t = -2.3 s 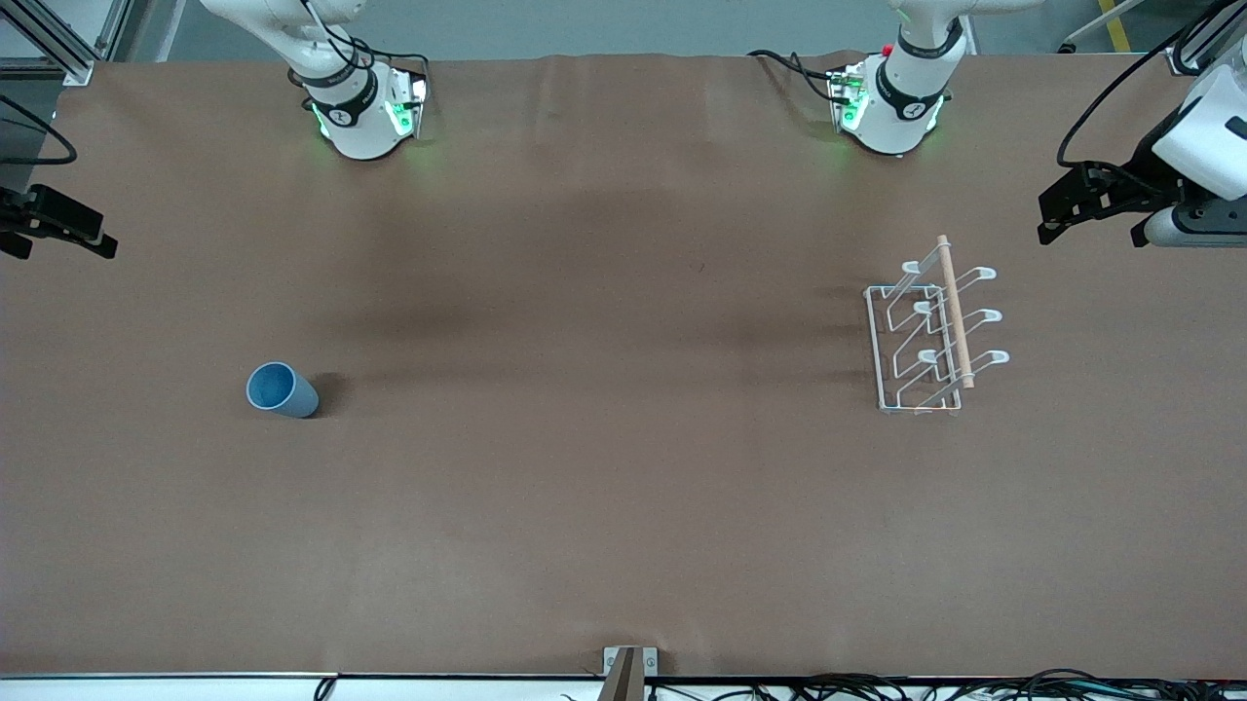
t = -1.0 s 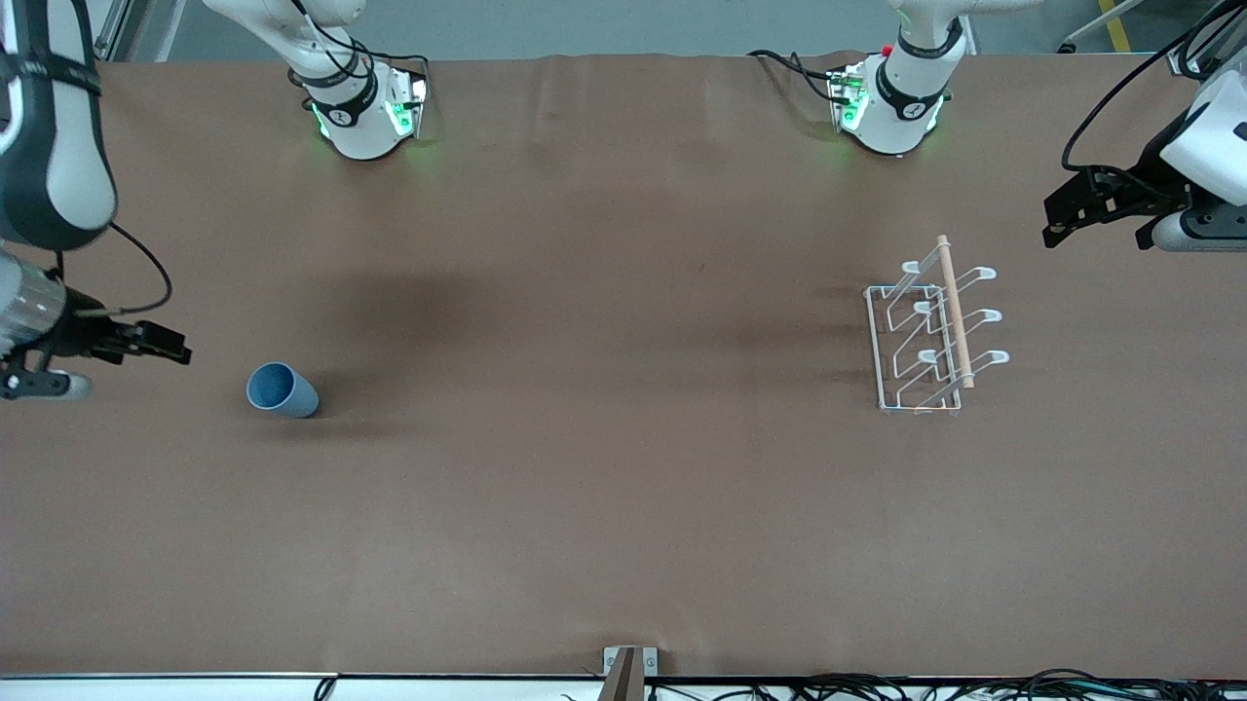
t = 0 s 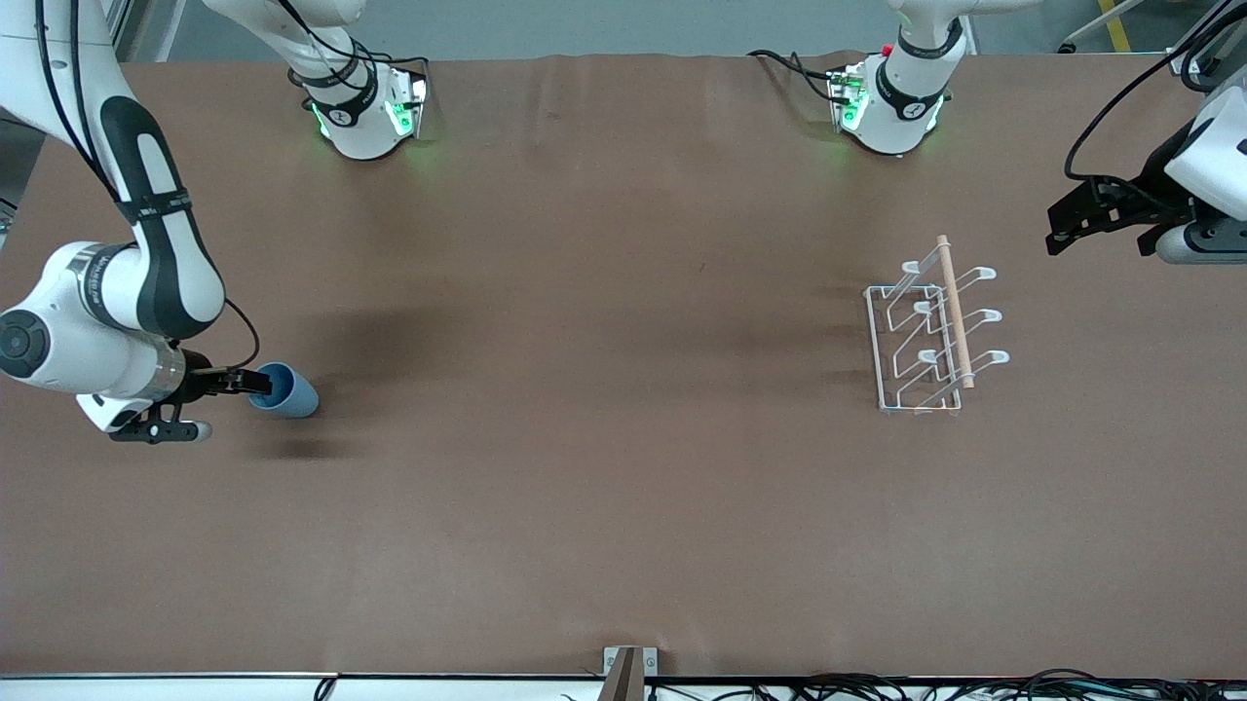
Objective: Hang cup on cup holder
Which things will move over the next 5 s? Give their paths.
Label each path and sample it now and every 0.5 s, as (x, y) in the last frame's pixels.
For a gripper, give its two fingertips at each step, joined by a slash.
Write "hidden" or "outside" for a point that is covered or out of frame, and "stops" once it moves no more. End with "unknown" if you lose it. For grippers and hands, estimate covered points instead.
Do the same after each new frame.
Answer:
blue cup: (283, 389) (293, 387) (304, 385) (392, 362) (508, 333) (582, 306) (612, 291) (625, 267) (625, 269) (638, 272) (712, 282)
robot's left gripper: (1052, 249)/(1136, 249) (1052, 249)/(1136, 249) (1052, 249)/(1136, 250) (1050, 249)/(1134, 250) (978, 256)/(1062, 266) (807, 238)/(880, 271) (702, 194)/(759, 244) (637, 221)/(678, 279) (612, 231)/(646, 289) (605, 246)/(629, 302) (615, 254)/(632, 302)
robot's right gripper: (213, 388)/(264, 388) (238, 398)/(258, 398) (256, 389)/(259, 389) (360, 364)/(362, 364) (475, 337)/(477, 337) (552, 308)/(554, 308) (580, 297)/(581, 296) (595, 273)/(596, 272) stops

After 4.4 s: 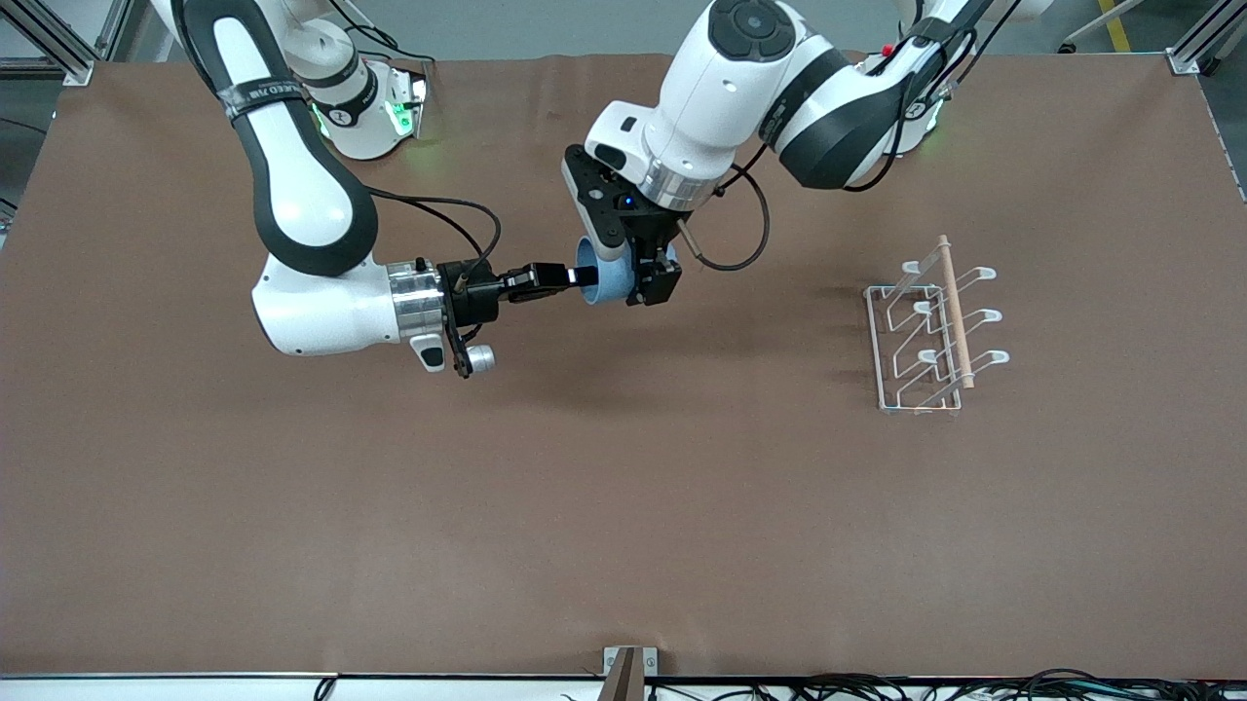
blue cup: (625, 271) (699, 280) (773, 290) (893, 312) (962, 333) (967, 344) (960, 350) (952, 350) (940, 352) (913, 361) (910, 364)
robot's left gripper: (605, 244)/(630, 301) (610, 255)/(628, 302) (715, 266)/(736, 313) (899, 293)/(923, 337) (971, 319)/(985, 367) (978, 329)/(986, 377) (967, 336)/(971, 383) (966, 334)/(970, 381) (955, 336)/(962, 380) (947, 331)/(963, 381) (928, 318)/(973, 359)
robot's right gripper: (595, 274)/(596, 273) (595, 273)/(597, 271) (570, 290)/(586, 280) (441, 352)/(478, 343) (252, 363)/(304, 358) (93, 342)/(155, 335) (6, 314)/(83, 309) outside/(48, 291) outside/(70, 248) (3, 237)/(87, 235) outside/(81, 237)

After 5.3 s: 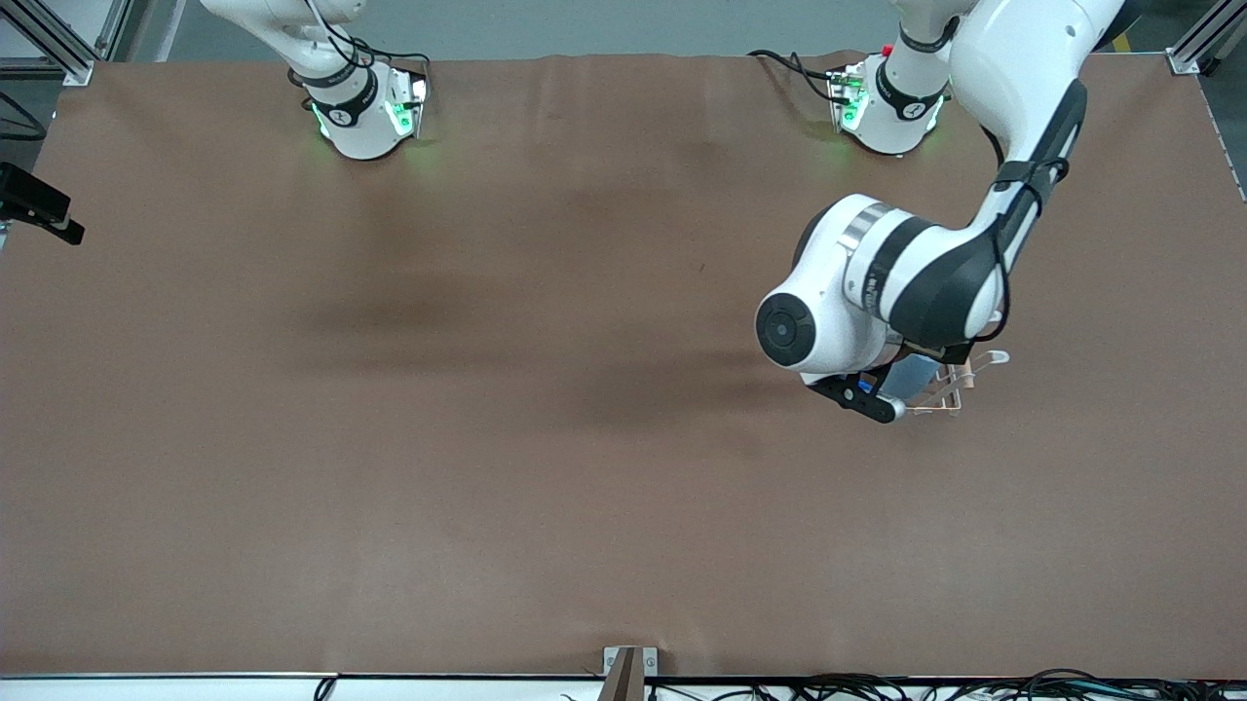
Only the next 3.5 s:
robot's left gripper: (894, 324)/(955, 344) (861, 352)/(932, 349) (919, 326)/(1001, 311) (969, 289)/(1054, 270) (1022, 255)/(1110, 245) (1059, 203)/(1147, 196) (1027, 195)/(1111, 192) (1029, 203)/(1113, 200)

